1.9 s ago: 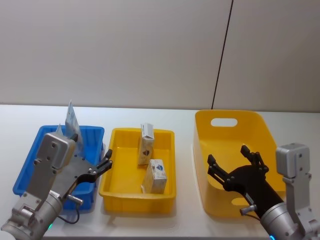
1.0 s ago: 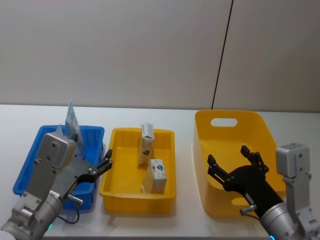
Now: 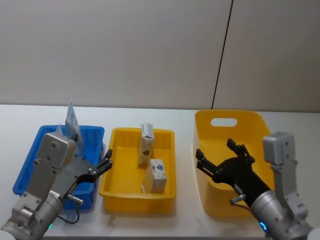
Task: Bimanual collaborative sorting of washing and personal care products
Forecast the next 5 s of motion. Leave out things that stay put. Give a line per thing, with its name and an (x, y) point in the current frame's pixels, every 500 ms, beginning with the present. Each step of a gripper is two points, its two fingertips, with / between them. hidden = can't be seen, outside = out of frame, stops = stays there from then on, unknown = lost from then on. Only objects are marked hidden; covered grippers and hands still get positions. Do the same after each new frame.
small white carton: (154, 177) (154, 177) (154, 177) (154, 177) (154, 177) (154, 177) (154, 177) (156, 173) (162, 152) (191, 124) (236, 124)
robot's right gripper: (197, 151)/(228, 140) (173, 146)/(202, 135) (157, 147)/(187, 139) (145, 156)/(175, 152) (143, 165)/(173, 163) (144, 168)/(170, 167) (149, 169)/(162, 169) (154, 165)/(164, 164) (160, 139)/(170, 138) (188, 112)/(199, 111) (234, 112)/(246, 110)

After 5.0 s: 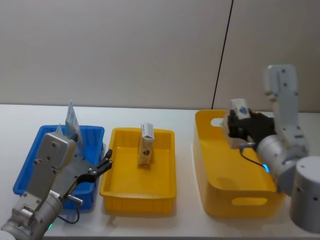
small white carton: (236, 124) (249, 174) (243, 178) (233, 175) stops
light blue and white pouch: (62, 160) (62, 160) (62, 160) (62, 160) (62, 160) (62, 160) (62, 160) (62, 160) (64, 159) (68, 149) (78, 131)
robot's left gripper: (77, 136)/(110, 152) (75, 135)/(107, 150) (61, 127)/(95, 139) (48, 126)/(83, 134) (44, 132)/(78, 137) (43, 135)/(76, 138) (46, 139)/(78, 141) (52, 144)/(70, 145) (57, 147)/(68, 148) (62, 135)/(71, 136) (67, 115)/(75, 116)
robot's right gripper: (234, 112)/(246, 110) (250, 121)/(270, 118) (249, 132)/(285, 126) (251, 136)/(286, 129) (245, 134)/(281, 124) (239, 134)/(274, 122) stops

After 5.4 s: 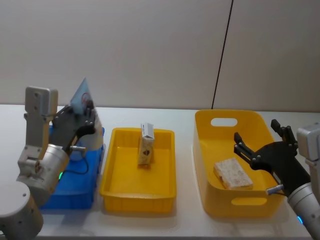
light blue and white pouch: (86, 116) (110, 109) (134, 101) (154, 95) (159, 95) (160, 95) (160, 96) (164, 97) (192, 98) (220, 99) (240, 138)
robot's left gripper: (82, 101)/(91, 103) (112, 88)/(120, 90) (138, 82)/(146, 85) (151, 81)/(159, 85) (155, 81)/(163, 85) (156, 81)/(165, 85) (156, 80)/(166, 85) (150, 76)/(174, 88) (146, 75)/(178, 91) stops
robot's right gripper: (236, 134)/(272, 121) (222, 138)/(255, 122) (200, 142)/(230, 123) (182, 139)/(209, 117) (167, 133)/(192, 108) (153, 126)/(174, 102) (148, 116)/(158, 103) (151, 110)/(156, 105) (174, 106)/(178, 102) (213, 109)/(218, 106) (241, 121)/(259, 113)

